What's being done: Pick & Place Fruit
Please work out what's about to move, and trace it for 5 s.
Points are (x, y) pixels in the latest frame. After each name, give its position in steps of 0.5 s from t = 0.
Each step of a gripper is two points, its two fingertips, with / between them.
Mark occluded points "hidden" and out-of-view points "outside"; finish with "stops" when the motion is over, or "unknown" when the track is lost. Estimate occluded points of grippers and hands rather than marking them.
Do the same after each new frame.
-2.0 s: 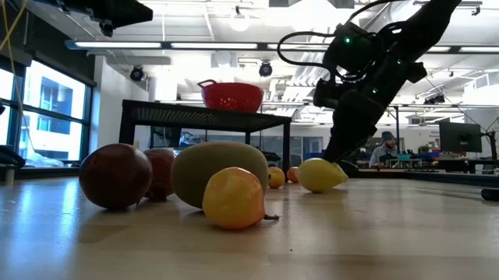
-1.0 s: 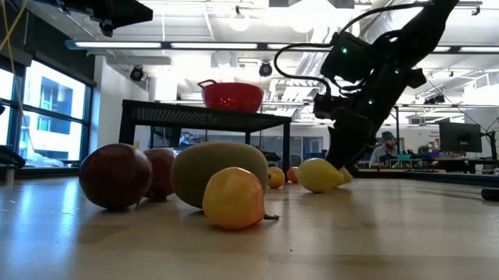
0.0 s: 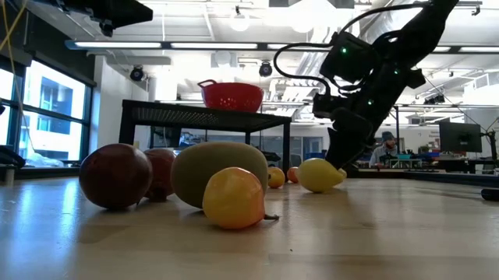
yellow pear-like fruit: (334, 175) (327, 168) (310, 122) (293, 78) (264, 53) (235, 60) hidden hidden hidden hidden hidden
robot's left gripper: (153, 17)/(154, 13) (153, 16)/(153, 13) (153, 13)/(154, 9) (154, 9)/(154, 5) stops
robot's right gripper: (322, 178)/(326, 179) (316, 172)/(320, 175) (302, 131)/(307, 138) (282, 73)/(287, 81) (254, 39)/(262, 46) (221, 58)/(229, 63) (223, 73)/(231, 77) (219, 89)/(228, 93) (220, 91)/(228, 93) (219, 90)/(224, 90) (217, 86)/(223, 86)

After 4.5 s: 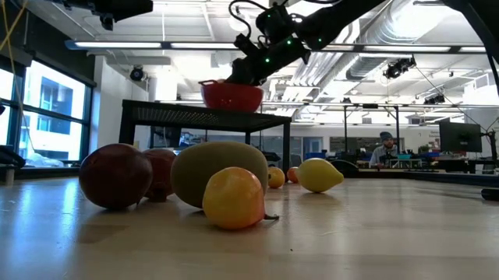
robot's left gripper: (154, 8)/(154, 4) (154, 8)/(154, 4) (154, 8)/(154, 4) (153, 14)/(154, 10) (153, 15)/(153, 11) (153, 15)/(153, 12) (153, 15)/(153, 12) (153, 15)/(153, 11) (153, 18)/(153, 15) (151, 36)/(153, 34) (145, 44)/(148, 42)
robot's right gripper: (219, 90)/(224, 90) (217, 86)/(223, 86) (218, 74)/(225, 73) (260, 53)/(261, 55) (312, 73)/(312, 73) (324, 121)/(324, 121) (318, 123)/(318, 123) (320, 125)/(320, 125) (318, 122)/(318, 122) (320, 125)/(320, 125) (321, 126)/(321, 126)

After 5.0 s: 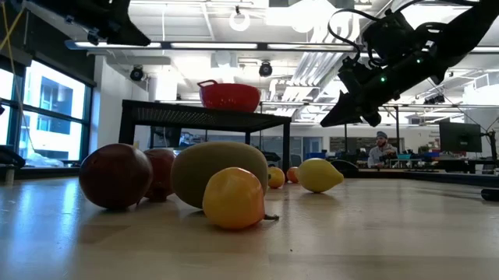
robot's left gripper: (145, 44)/(148, 42) (136, 64)/(136, 64) (125, 60)/(125, 60) stops
robot's right gripper: (321, 126)/(321, 126) (321, 126)/(321, 126) (308, 135)/(308, 135) (299, 137)/(299, 138) (295, 161)/(303, 162) (289, 172)/(300, 170) (288, 170)/(299, 169) (287, 167)/(298, 167) (283, 178)/(294, 176) (286, 180)/(292, 179) (284, 178)/(289, 178)

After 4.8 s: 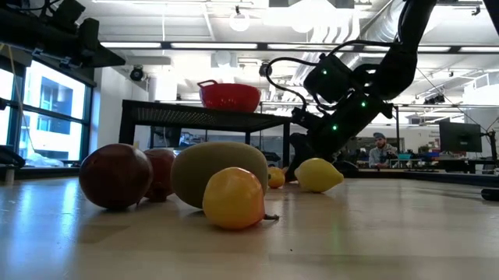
robot's right gripper: (286, 180)/(291, 179) (278, 156)/(283, 158) (276, 97)/(281, 101) (261, 55)/(266, 59) (229, 57)/(234, 60) (219, 77)/(224, 79) (222, 84)/(227, 85) (223, 87)/(228, 88) (222, 87)/(228, 89) (223, 80)/(230, 82) (244, 59)/(248, 61)

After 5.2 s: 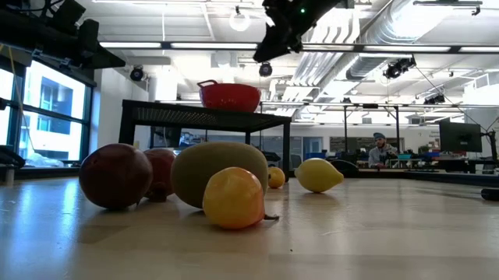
robot's right gripper: (253, 60)/(257, 62) (259, 75)/(259, 75) (267, 81)/(267, 81) (307, 89)/(307, 89) (327, 118)/(327, 118) (309, 90)/(309, 90) (292, 74)/(292, 74) (264, 103)/(264, 103) (271, 120)/(273, 120) (268, 145)/(281, 150) (266, 161)/(281, 165)

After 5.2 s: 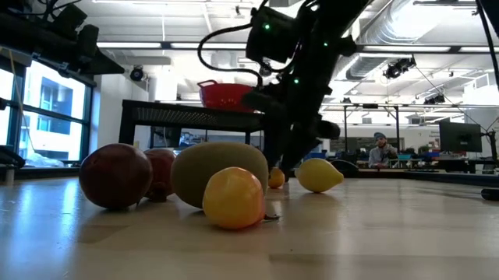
small yellow-orange fruit: (274, 177) (274, 177) (274, 177) (274, 170) (262, 115) (248, 68) (245, 54) (245, 53) (234, 74) hidden hidden
robot's right gripper: (268, 171)/(282, 174) (265, 178)/(278, 180) (266, 178)/(277, 180) (266, 170)/(277, 171) (256, 114)/(265, 120) (242, 65)/(250, 72) (237, 51)/(243, 57) (239, 48)/(243, 54) (227, 71)/(233, 75) (228, 86)/(233, 89) (230, 96)/(235, 98)

